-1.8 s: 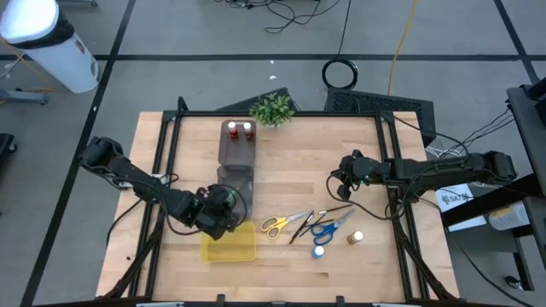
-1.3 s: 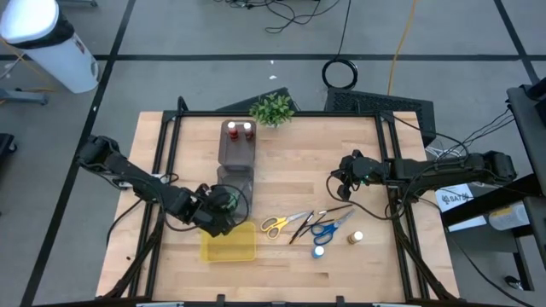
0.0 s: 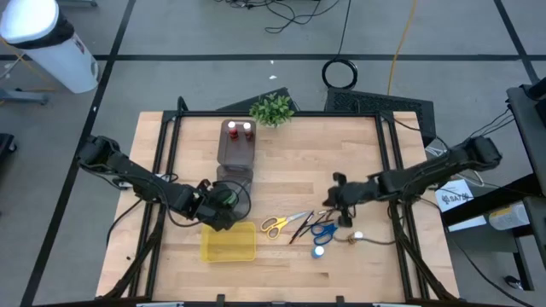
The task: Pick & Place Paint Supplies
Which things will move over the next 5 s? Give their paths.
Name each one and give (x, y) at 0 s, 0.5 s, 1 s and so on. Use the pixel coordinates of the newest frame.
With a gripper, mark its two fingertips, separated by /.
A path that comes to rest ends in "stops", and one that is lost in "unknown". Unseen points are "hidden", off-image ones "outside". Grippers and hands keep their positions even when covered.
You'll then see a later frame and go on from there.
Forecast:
thin brown paintbrush: (319, 223) (315, 215) (311, 206) (306, 197) (306, 199) (307, 199) (306, 199) (300, 200) (293, 207) stops
black paintbrush with pale tip: (335, 209) hidden hidden hidden (335, 190) stops
robot's left gripper: (230, 198)/(235, 204) (230, 198)/(235, 205) (231, 195)/(236, 201) (232, 194)/(237, 201) (233, 194)/(238, 201) (235, 195)/(240, 202) (235, 195)/(240, 202) (235, 195)/(240, 201) (238, 194)/(243, 201) (253, 197)/(257, 205) (280, 208)/(281, 219)
robot's right gripper: (322, 205)/(322, 205) (328, 225)/(328, 225) (321, 217)/(321, 217) (313, 202)/(313, 202) (326, 205)/(326, 202) (328, 204)/(328, 204) (330, 204)/(330, 204) (321, 203)/(321, 203) (310, 210)/(310, 210) stops

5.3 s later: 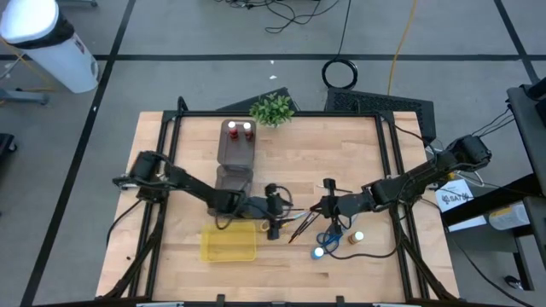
thin brown paintbrush: (293, 210) (293, 210) (271, 223) (239, 238) (222, 246) stops
robot's left gripper: (294, 206)/(295, 220) (297, 206)/(298, 213) (278, 210)/(278, 211) (235, 237)/(235, 237) (232, 235)/(232, 244) (254, 224)/(254, 238) (267, 209)/(269, 223) (268, 211)/(269, 225) (268, 211)/(269, 225) (273, 208)/(274, 223) (273, 208)/(274, 223)
robot's right gripper: (310, 210)/(310, 210) (310, 210)/(310, 210) (308, 199)/(308, 199) (316, 191)/(316, 191) (311, 196)/(310, 195) (323, 181)/(324, 178) (318, 191)/(320, 183) (323, 189)/(323, 186) (317, 181)/(317, 181) (306, 179)/(306, 179) (314, 190)/(316, 182)

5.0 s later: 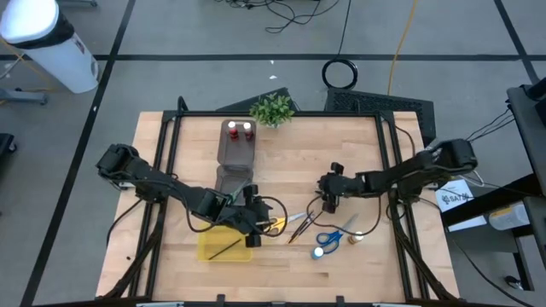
black paintbrush with pale tip: (334, 192) (334, 193) (327, 196) (331, 205) (334, 209) (336, 211) (336, 211) (338, 211) (333, 211) (326, 203) (320, 198)
robot's left gripper: (273, 208)/(274, 223) (273, 208)/(274, 223) (274, 207)/(275, 221) (282, 193)/(284, 207) (289, 197)/(291, 211) (300, 208)/(300, 222) (302, 198)/(302, 211) (302, 196)/(302, 209) stops
robot's right gripper: (314, 190)/(316, 182) (324, 188)/(324, 188) (301, 182)/(301, 182) (292, 195)/(292, 195) (293, 200)/(293, 200) (315, 199)/(316, 191) (321, 206)/(323, 198) (334, 211)/(336, 205) (342, 210)/(342, 210) (319, 201)/(319, 201) (310, 192)/(310, 192)

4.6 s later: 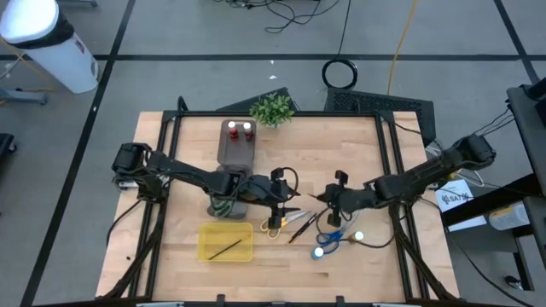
thin brown paintbrush: (224, 250) (224, 250) (224, 250) (224, 250) (224, 250) (224, 250) (224, 247) (224, 242) stops
black paintbrush with pale tip: (324, 201) (319, 197) (313, 193) (291, 203) (244, 232) (225, 246) (227, 243) (224, 239) stops
robot's left gripper: (301, 194)/(300, 208) (302, 189)/(303, 203) (308, 184)/(309, 199) (305, 189)/(305, 191) (257, 235)/(256, 236) (228, 243)/(228, 245) (234, 240)/(235, 244) (232, 232)/(233, 246) (252, 233)/(252, 248) (264, 225)/(264, 240) (268, 225)/(267, 239)
robot's right gripper: (317, 198)/(317, 198) (310, 193)/(310, 193) (308, 192)/(308, 192) (307, 192)/(308, 191) (307, 195)/(308, 188) (307, 195)/(308, 188) (307, 195)/(308, 188) (307, 195)/(308, 188) (296, 222)/(295, 215) (293, 224)/(292, 216) (346, 255)/(337, 244)

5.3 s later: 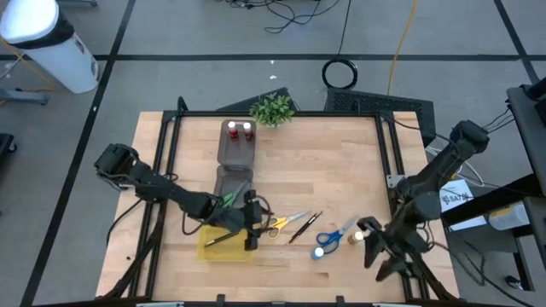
orange paint bottle with white cap: (355, 237) (355, 237) (356, 236) (357, 229) (351, 223) (341, 218) (336, 216) (332, 215) (323, 209) (310, 205) (298, 209)
robot's left gripper: (275, 215)/(275, 229) (276, 209)/(277, 223) (276, 209)/(277, 222) (278, 200)/(279, 213) (278, 202)/(279, 215) (278, 202)/(279, 215) (278, 202)/(279, 215) (278, 202)/(280, 215) (282, 200)/(283, 213) (291, 197)/(291, 210) (293, 200)/(292, 214)
robot's right gripper: (378, 281)/(367, 269) (345, 245)/(344, 231) (368, 243)/(371, 232) (367, 243)/(368, 233) (357, 233)/(360, 224) (349, 206)/(356, 200) (342, 222)/(347, 215) (337, 226)/(342, 220) (332, 211)/(334, 206) (312, 214)/(313, 208) (300, 217)/(300, 211)

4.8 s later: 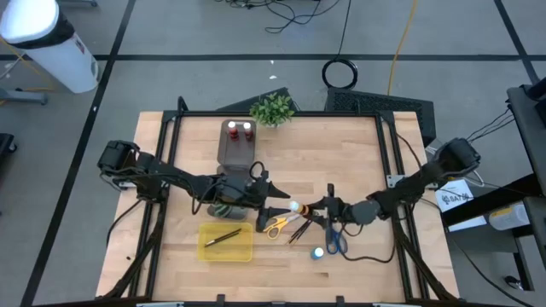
orange paint bottle with white cap: (299, 209) (297, 210) (273, 191) (250, 173) (226, 154) (227, 156) stops
robot's left gripper: (291, 197)/(291, 211) (296, 200)/(296, 213) (291, 200)/(291, 208) (238, 147)/(243, 153) (225, 146)/(229, 150) (225, 153)/(229, 157) (224, 149)/(235, 158) (229, 146)/(240, 157) stops
robot's right gripper: (302, 215)/(302, 209) (300, 218)/(300, 211) (301, 220)/(301, 210) (307, 219)/(307, 206) (307, 219)/(307, 206) (307, 219)/(307, 206) (306, 218)/(306, 205) (309, 225)/(308, 212) (319, 244)/(315, 230) (328, 262)/(322, 245) (322, 258)/(317, 242)

